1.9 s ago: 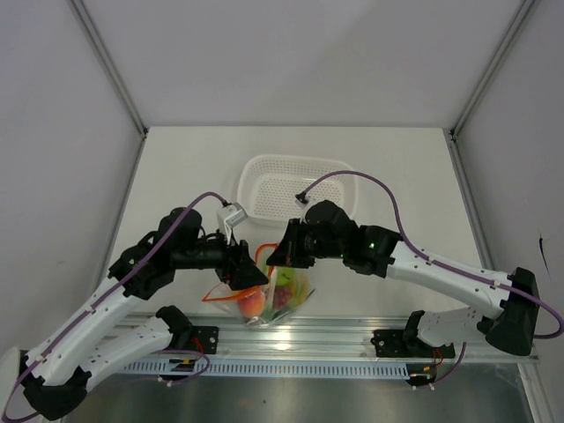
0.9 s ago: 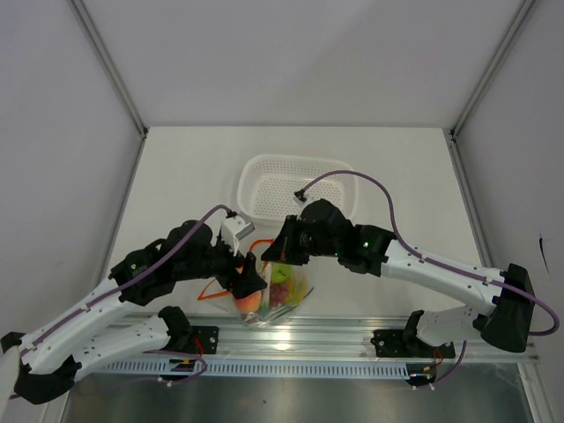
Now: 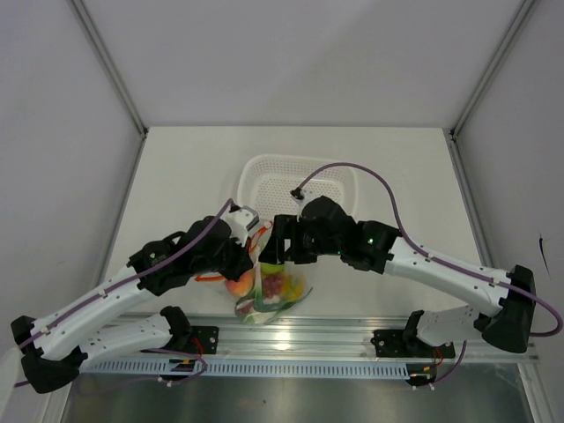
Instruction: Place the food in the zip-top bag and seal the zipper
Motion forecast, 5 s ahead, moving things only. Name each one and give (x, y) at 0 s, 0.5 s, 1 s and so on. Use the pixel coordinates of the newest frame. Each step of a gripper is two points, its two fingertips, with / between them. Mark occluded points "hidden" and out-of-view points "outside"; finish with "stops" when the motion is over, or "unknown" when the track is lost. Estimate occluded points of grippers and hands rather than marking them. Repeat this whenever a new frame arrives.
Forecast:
clear zip-top bag of food with orange zipper: (264, 281) (262, 281) (260, 281) (261, 282) (260, 281) (256, 279) (251, 277) (256, 281) (268, 291) stops
robot's left gripper: (252, 264)/(252, 264) (252, 266)/(252, 266) (254, 267)/(254, 267) (256, 272)/(256, 272) (258, 271)/(258, 271) (257, 264)/(257, 264) (258, 265)/(258, 265) (257, 276)/(257, 276) (256, 289)/(256, 289) (255, 289)/(255, 289) (254, 283)/(254, 283)
robot's right gripper: (261, 256)/(282, 256) (291, 240)/(316, 234) (279, 242)/(299, 230) (277, 243)/(288, 227) (274, 233)/(284, 221) (278, 206)/(296, 197) (280, 214)/(299, 206) (279, 239)/(292, 224) (275, 245)/(278, 226) (268, 262)/(269, 247) (268, 274)/(266, 254)

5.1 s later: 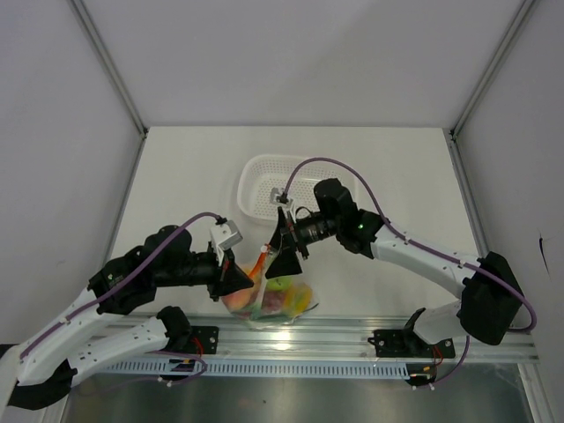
clear zip-top bag of food with orange zipper: (267, 291) (267, 292) (267, 291) (267, 290) (264, 287) (258, 281) (254, 279) (259, 281) (262, 283) stops
robot's left gripper: (254, 283)/(254, 283) (252, 281)/(252, 281) (251, 280)/(251, 280) (252, 279)/(252, 279) (244, 267)/(244, 267) (243, 267)/(243, 267) (257, 262)/(257, 262) (268, 272)/(268, 272) (266, 271)/(266, 271) (267, 272)/(267, 272) (258, 264)/(270, 276)
robot's right gripper: (265, 275)/(264, 255) (254, 280)/(257, 263) (257, 275)/(263, 257) (263, 268)/(267, 254) (268, 267)/(273, 253) (272, 262)/(277, 249) (268, 259)/(277, 244) (281, 219)/(306, 215) (259, 246)/(288, 242) (265, 257)/(283, 252) (280, 262)/(280, 262)

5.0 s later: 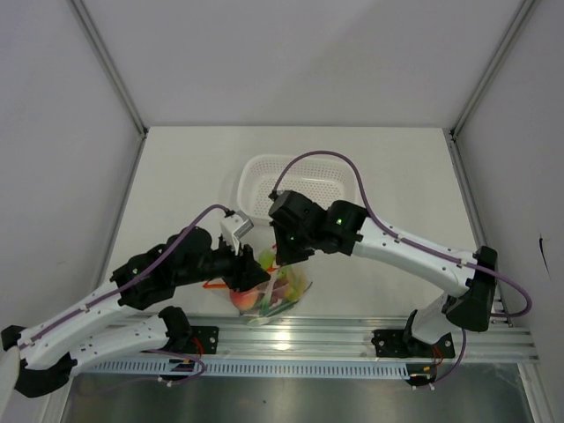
clear zip-top bag of food with orange zipper: (264, 285) (267, 292) (276, 286) (276, 284) (277, 283) (278, 282) (288, 283) (294, 286) (294, 284) stops
robot's left gripper: (261, 266)/(269, 275) (237, 235)/(255, 248) (257, 271)/(267, 280) (260, 267)/(277, 281) (257, 266)/(272, 274) (257, 265)/(257, 265) (265, 265)/(265, 265) (273, 265)/(273, 265) stops
robot's right gripper: (278, 261)/(278, 261) (293, 273)/(293, 273) (288, 255)/(288, 255) (283, 250)/(283, 250) (284, 251)/(284, 251) (289, 250)/(289, 250) (291, 244)/(310, 236) (290, 261)/(302, 253) (302, 283)/(311, 279) (314, 270)/(320, 268) (311, 259)/(315, 258)

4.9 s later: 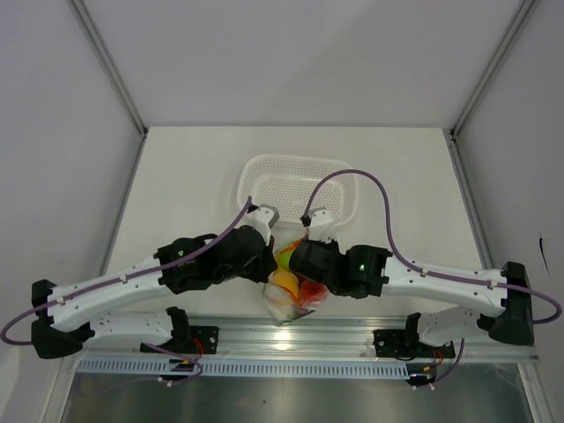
clear zip-top bag of food with orange zipper: (293, 281) (291, 281) (285, 285) (277, 288) (279, 286) (280, 286) (280, 286) (280, 285) (271, 285) (265, 286) (263, 287)
robot's left gripper: (276, 264)/(276, 264) (273, 264)/(273, 264) (274, 269)/(274, 269) (273, 272)/(273, 272) (274, 271)/(274, 271) (273, 271)/(273, 271) (274, 271)/(274, 271) (277, 273)/(277, 273) (280, 277)/(280, 277) (275, 270)/(291, 287) (270, 271)/(288, 288)
robot's right gripper: (311, 261)/(318, 259) (302, 260)/(303, 260) (292, 266)/(293, 265) (284, 266)/(297, 260) (294, 259)/(313, 251) (320, 249)/(339, 245) (318, 277)/(326, 275) (313, 279)/(313, 279) (290, 286)/(290, 286) (288, 270)/(288, 270) (282, 268)/(282, 268)

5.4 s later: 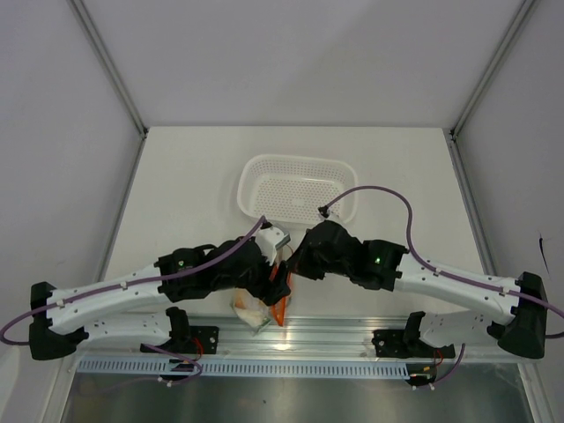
clear zip-top bag of food with orange zipper: (263, 288) (262, 289) (261, 290) (251, 291) stops
robot's left gripper: (271, 274)/(289, 290) (272, 272)/(292, 287) (279, 278)/(279, 278) (269, 280)/(269, 280) (271, 306)/(271, 306) (265, 312)/(265, 312) (260, 315)/(260, 315) (259, 317)/(259, 317) (257, 316)/(257, 316) (255, 314)/(255, 314) (248, 299)/(254, 311)
robot's right gripper: (283, 265)/(283, 265) (281, 264)/(281, 264) (278, 260)/(283, 262) (282, 240)/(310, 241) (290, 237)/(308, 223) (292, 271)/(296, 251) (285, 252)/(281, 233) (279, 259)/(269, 243) (274, 275)/(263, 262) (269, 266)/(266, 264) (275, 267)/(275, 267)

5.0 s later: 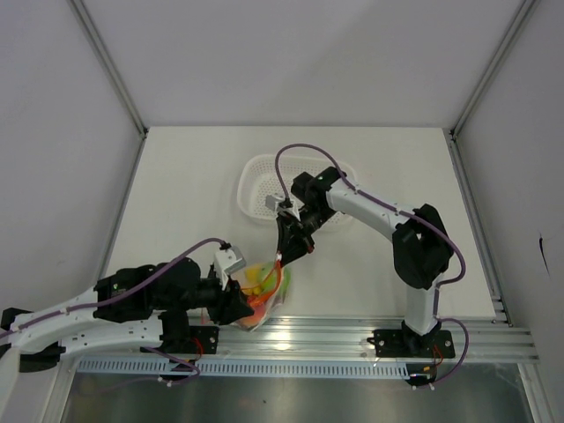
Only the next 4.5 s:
clear zip-top bag of food with orange zipper: (253, 294) (263, 277) (267, 267) (269, 267) (265, 269) (266, 275) (265, 282) (264, 287) (265, 292) (262, 293)
robot's left gripper: (248, 299)/(254, 311) (240, 271)/(259, 290) (253, 240)/(280, 263) (251, 228)/(281, 250) (263, 241)/(279, 258) (269, 256)/(269, 256) (269, 261)/(269, 261) (269, 270)/(269, 270) (269, 273)/(269, 273) (246, 246)/(265, 265)
robot's right gripper: (275, 267)/(275, 267) (273, 246)/(273, 246) (271, 239)/(271, 239) (270, 240)/(270, 240) (269, 241)/(269, 241) (270, 242)/(267, 240) (277, 267)/(266, 248) (269, 256)/(266, 235) (266, 265)/(266, 265) (262, 265)/(262, 265)

